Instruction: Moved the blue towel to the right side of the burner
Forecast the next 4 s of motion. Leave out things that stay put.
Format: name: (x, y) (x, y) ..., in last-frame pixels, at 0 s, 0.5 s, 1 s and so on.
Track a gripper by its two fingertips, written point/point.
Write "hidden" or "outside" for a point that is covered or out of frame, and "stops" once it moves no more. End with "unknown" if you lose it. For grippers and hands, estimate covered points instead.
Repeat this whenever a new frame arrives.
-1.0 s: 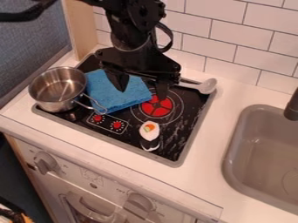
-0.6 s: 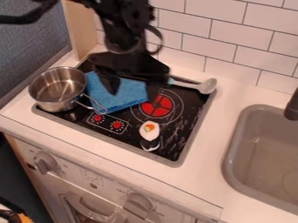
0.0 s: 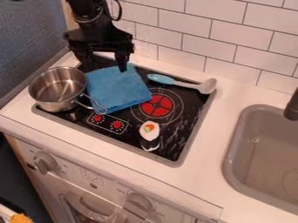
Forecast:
blue towel: (117, 89) (117, 89) (118, 89) (133, 95) (172, 112) (191, 120) stops
gray spoon with blue handle: (183, 84) (183, 84) (183, 84) (189, 85) (224, 92) (245, 95) (248, 96) stops
toy sushi roll: (149, 136) (149, 136) (149, 136) (149, 136) (155, 143) (160, 149) stops
black robot gripper: (88, 69)/(123, 72) (90, 71)/(121, 73) (99, 81)/(127, 84) (116, 90)/(145, 94) (156, 105)/(188, 112) (184, 113)/(217, 122) (187, 105)/(222, 114) (177, 81)/(214, 89) (176, 67)/(215, 74)

